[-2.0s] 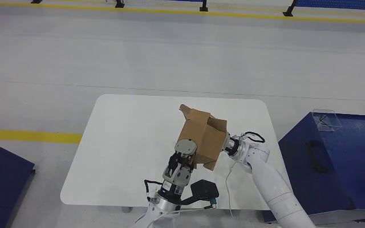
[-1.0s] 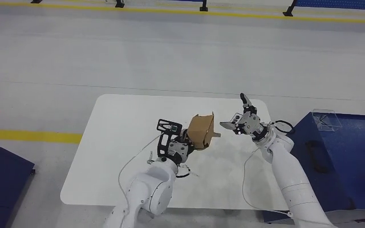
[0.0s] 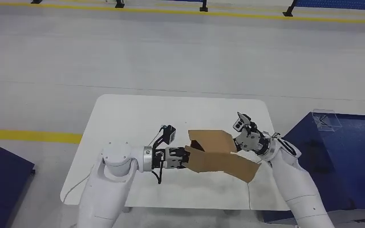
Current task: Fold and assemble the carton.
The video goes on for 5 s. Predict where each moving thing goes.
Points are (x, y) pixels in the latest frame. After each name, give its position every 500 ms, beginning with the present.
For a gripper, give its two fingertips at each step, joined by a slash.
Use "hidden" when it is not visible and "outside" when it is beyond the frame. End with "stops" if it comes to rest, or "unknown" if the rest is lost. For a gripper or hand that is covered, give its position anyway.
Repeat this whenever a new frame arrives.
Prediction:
brown cardboard carton: (215, 152) (213, 151) (211, 149) (207, 147) (210, 151) (211, 153) (209, 154) (207, 155) (207, 153) (202, 151) (189, 150)
robot's left gripper: (203, 157)/(203, 157) (201, 155)/(201, 154) (203, 157)/(203, 157) (201, 157)/(201, 157) (203, 162)/(203, 161) (202, 161)/(202, 161) (202, 168)/(202, 168) (193, 163)/(195, 161) (144, 135)/(152, 121) (132, 126)/(144, 118) (127, 132)/(145, 140)
robot's right gripper: (239, 112)/(215, 144) (251, 110)/(223, 144) (237, 112)/(212, 147) (218, 122)/(208, 139) (219, 125)/(209, 143) (225, 134)/(215, 152) (220, 138)/(211, 154) (211, 147)/(211, 147) (208, 142)/(208, 143) (201, 142)/(201, 142) (188, 147)/(188, 147)

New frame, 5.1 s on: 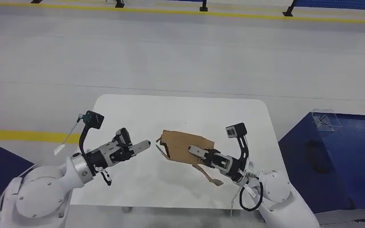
brown cardboard carton: (186, 150) (183, 153) (177, 160) (176, 164) (182, 161) (187, 158) (187, 158) (181, 165) (181, 159) (177, 159) (173, 167)
robot's left gripper: (131, 134)/(149, 144) (137, 141)/(157, 154) (142, 147)/(165, 163) (138, 143)/(159, 160) (119, 132)/(141, 151) (122, 129)/(145, 144) (124, 137)/(143, 160) (135, 142)/(155, 167) (132, 139)/(154, 159) (122, 133)/(143, 152) (137, 143)/(160, 165)
robot's right gripper: (188, 148)/(188, 148) (188, 150)/(187, 150) (180, 157)/(180, 157) (181, 155)/(180, 156) (184, 155)/(184, 155) (191, 151)/(191, 152) (197, 146)/(196, 146) (184, 155)/(183, 155) (183, 153)/(183, 153) (175, 156)/(175, 156) (174, 163)/(173, 164)

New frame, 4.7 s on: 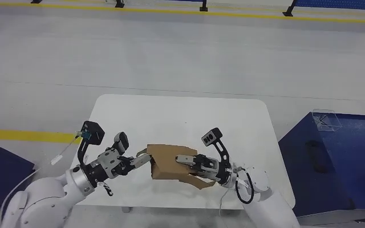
brown cardboard carton: (173, 163) (173, 170) (176, 168) (179, 168) (177, 170) (178, 167) (180, 164) (182, 136) (185, 154) (187, 159) (190, 159)
robot's left gripper: (129, 137)/(151, 158) (137, 143)/(160, 165) (104, 127)/(124, 144) (135, 141)/(156, 164) (143, 145)/(164, 170) (133, 138)/(155, 160) (115, 134)/(134, 152) stops
robot's right gripper: (175, 158)/(175, 158) (174, 163)/(173, 164) (185, 152)/(185, 153) (178, 154)/(178, 155) (173, 158)/(173, 158) (175, 153)/(175, 153) (178, 150)/(178, 150) (181, 117)/(180, 117) (189, 153)/(189, 153) (202, 159)/(200, 160) (212, 133)/(194, 146)

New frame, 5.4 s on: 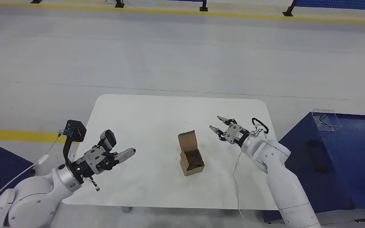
robot's left gripper: (115, 134)/(134, 152) (115, 134)/(134, 152) (132, 142)/(159, 155) (156, 143)/(183, 160) (162, 142)/(187, 160) (162, 141)/(188, 159) (161, 142)/(187, 159) (139, 123)/(170, 133) (159, 120)/(185, 136) (159, 124)/(185, 141) (158, 126)/(184, 141)
robot's right gripper: (218, 115)/(210, 127) (213, 114)/(210, 117) (221, 111)/(207, 132) (211, 134)/(225, 135) (200, 150)/(221, 145) (195, 155)/(219, 146) (193, 151)/(217, 142) (205, 160)/(226, 143) (205, 174)/(227, 151) (206, 168)/(228, 147) (202, 178)/(221, 153)

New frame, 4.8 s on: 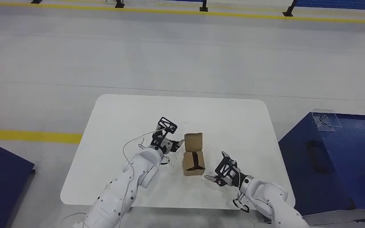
robot's left gripper: (159, 126)/(185, 142) (159, 125)/(185, 141) (162, 123)/(188, 142) (176, 128)/(199, 152) (180, 133)/(202, 157) (179, 133)/(201, 157) (179, 134)/(201, 159) (177, 133)/(199, 157) stops
robot's right gripper: (204, 179)/(222, 153) (204, 170)/(224, 148) (208, 160)/(231, 143) (212, 157)/(235, 141) (217, 153)/(238, 138) (209, 156)/(232, 139) (204, 156)/(227, 140) (207, 153)/(230, 138) (202, 156)/(224, 140) stops

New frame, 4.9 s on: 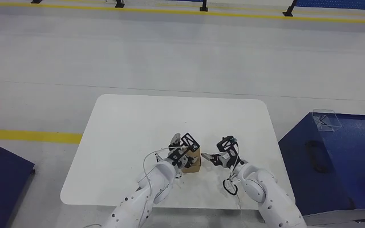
brown cardboard carton: (192, 160) (191, 160) (191, 160) (191, 160) (191, 160) (191, 160) (191, 160) (194, 158) (197, 155) (201, 152) (193, 152)
robot's left gripper: (177, 135)/(199, 159) (174, 137)/(198, 161) (179, 135)/(201, 161) (183, 129)/(191, 162) (192, 140)/(195, 175) (188, 142)/(186, 175) (187, 142)/(188, 173) (190, 145)/(190, 171) (192, 146)/(193, 167) (196, 140)/(199, 159) (186, 145)/(191, 147)
robot's right gripper: (200, 156)/(222, 139) (202, 149)/(226, 137) (209, 142)/(234, 132) (216, 140)/(238, 129) (216, 140)/(238, 129) (216, 140)/(238, 129) (216, 140)/(238, 129) (216, 140)/(238, 129) (216, 140)/(238, 129) (216, 140)/(238, 129) (218, 138)/(241, 129)

